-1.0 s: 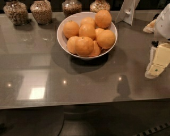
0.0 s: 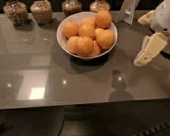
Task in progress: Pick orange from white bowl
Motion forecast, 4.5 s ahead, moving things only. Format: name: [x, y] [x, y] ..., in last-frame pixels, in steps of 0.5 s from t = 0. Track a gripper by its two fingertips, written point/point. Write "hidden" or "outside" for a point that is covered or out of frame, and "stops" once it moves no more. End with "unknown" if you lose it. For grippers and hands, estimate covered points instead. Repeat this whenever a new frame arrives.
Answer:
robot gripper: [136, 64]/[139, 21] [123, 55]/[130, 15] [123, 56]/[131, 16] [117, 53]/[129, 17] [110, 47]/[122, 19] [107, 44]/[116, 25] [105, 45]/[113, 26] [102, 46]/[110, 28] [100, 47]/[107, 30] [101, 47]/[108, 30]

